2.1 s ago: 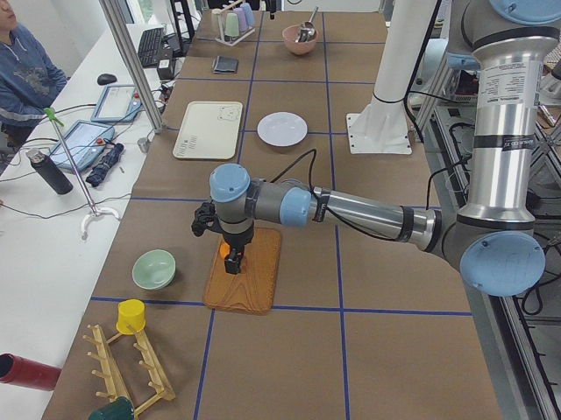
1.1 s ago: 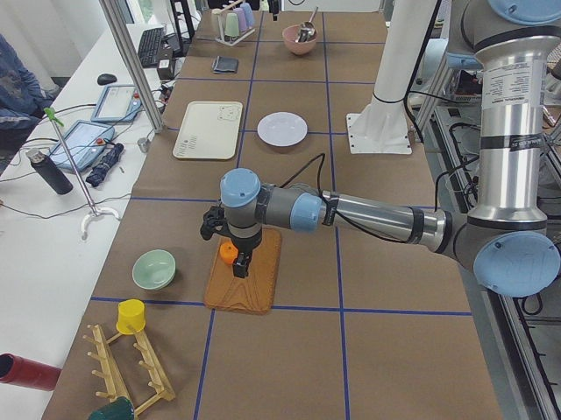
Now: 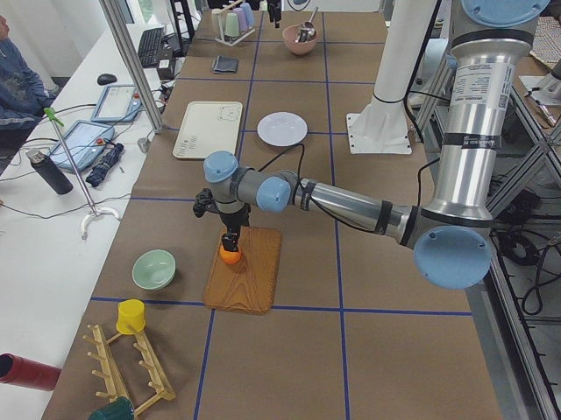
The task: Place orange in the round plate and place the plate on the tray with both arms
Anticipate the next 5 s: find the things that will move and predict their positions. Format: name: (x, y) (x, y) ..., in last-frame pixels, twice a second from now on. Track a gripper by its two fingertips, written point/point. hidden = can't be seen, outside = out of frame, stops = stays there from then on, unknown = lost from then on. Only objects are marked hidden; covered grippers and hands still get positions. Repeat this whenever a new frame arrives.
orange: (230, 253) (230, 253) (231, 253) (231, 253) (232, 253) (231, 243) (229, 225) (244, 189) (268, 144) (276, 127) (278, 126)
robot's left gripper: (235, 251)/(246, 228) (228, 260)/(238, 238) (228, 260)/(239, 239) (223, 260)/(234, 239) (225, 262)/(236, 241) (227, 263)/(236, 244) (224, 245)/(230, 229) (243, 192)/(245, 176) (272, 149)/(271, 137) (277, 134)/(276, 123) (281, 135)/(280, 124)

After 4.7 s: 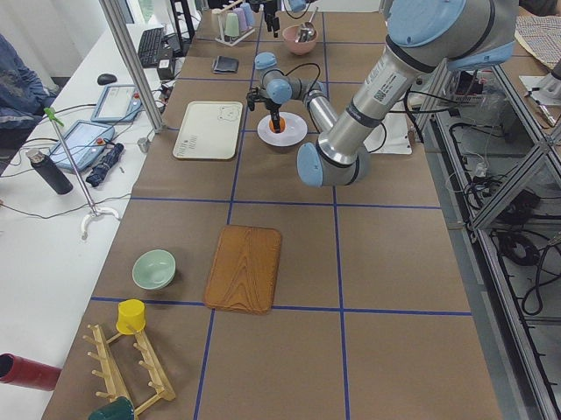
robot's left gripper: (278, 133)/(277, 123) (282, 135)/(281, 125) (282, 135)/(281, 125) (283, 135)/(282, 125) (283, 136)/(282, 125) (282, 136)/(281, 123) (279, 133)/(278, 119) (271, 145)/(270, 129) (260, 157)/(262, 140) (255, 170)/(258, 153) (255, 172)/(258, 154)
robot's right gripper: (275, 36)/(269, 30) (275, 36)/(269, 31) (276, 36)/(269, 31) (276, 37)/(270, 31) (276, 37)/(270, 31) (275, 37)/(269, 31) (271, 39)/(266, 33) (271, 55)/(268, 50) (278, 87)/(279, 83) (284, 97)/(287, 98) (283, 99)/(287, 103)

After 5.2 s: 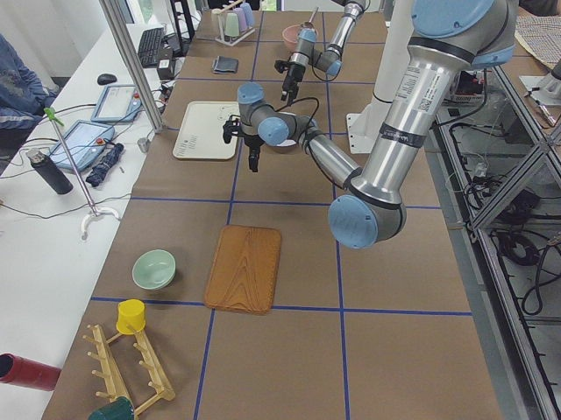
round white plate: (282, 129) (282, 129) (282, 129) (282, 129) (279, 126) (274, 121) (269, 117) (243, 118) (216, 119) (215, 121) (213, 124)
robot's right gripper: (283, 101)/(288, 105) (285, 108)/(290, 112) (286, 112)/(291, 115) (287, 115)/(291, 118) (288, 118)/(289, 119) (281, 112)/(282, 113) (275, 105)/(276, 106) (260, 103)/(261, 103) (231, 108)/(231, 109) (222, 111)/(223, 111) (226, 113)/(232, 119)

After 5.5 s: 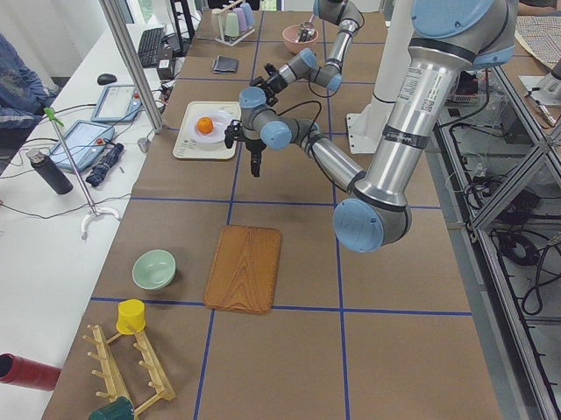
robot's left gripper: (257, 176)/(259, 159) (256, 176)/(258, 159) (245, 184)/(250, 166) (229, 215)/(239, 197) (217, 239)/(229, 218) (212, 258)/(225, 233) (216, 288)/(228, 259) (228, 292)/(238, 262) (231, 294)/(240, 264) (239, 294)/(246, 263) (243, 295)/(249, 264)
robot's right gripper: (245, 98)/(256, 110) (257, 91)/(264, 96) (250, 72)/(253, 70) (251, 50)/(248, 42) (259, 23)/(254, 15) (272, 15)/(267, 8) (273, 15)/(268, 8) (271, 14)/(267, 8) (270, 17)/(266, 9) (270, 17)/(266, 10) (274, 13)/(269, 6)

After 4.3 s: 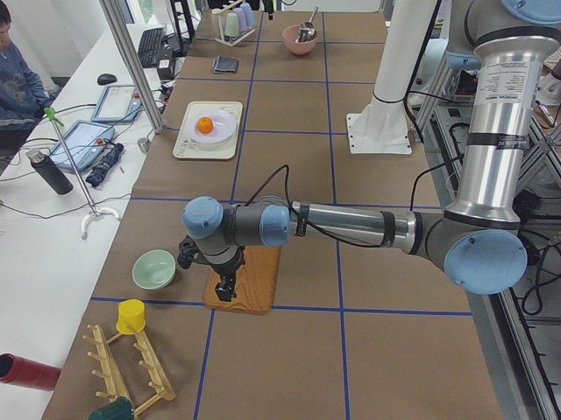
robot's left gripper: (233, 295)/(242, 265) (242, 294)/(248, 263) (241, 293)/(247, 262) (230, 284)/(236, 254) stops
robot's right gripper: (270, 18)/(266, 10) (272, 14)/(266, 7) (277, 13)/(272, 6) (280, 12)/(276, 5) (280, 12)/(276, 5) (280, 12)/(276, 5) (279, 12)/(276, 5) stops

